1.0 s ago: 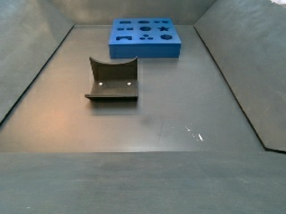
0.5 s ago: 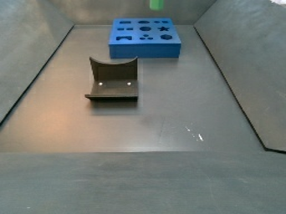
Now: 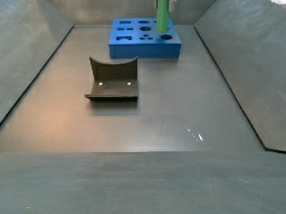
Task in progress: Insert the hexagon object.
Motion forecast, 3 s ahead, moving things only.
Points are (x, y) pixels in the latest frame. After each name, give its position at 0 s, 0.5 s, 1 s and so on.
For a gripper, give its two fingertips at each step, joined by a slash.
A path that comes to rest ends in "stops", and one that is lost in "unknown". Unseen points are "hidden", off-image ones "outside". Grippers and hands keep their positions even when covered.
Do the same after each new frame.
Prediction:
green hexagonal peg: (163, 13) (163, 18) (165, 20) (168, 21) (169, 21) (168, 28) (167, 34)
robot gripper: (156, 8)/(170, 12) (156, 13)/(171, 16) (158, 15)/(173, 18) (161, 16)/(176, 19) (162, 16)/(177, 19) (162, 24)/(176, 27) (161, 30)/(175, 33)

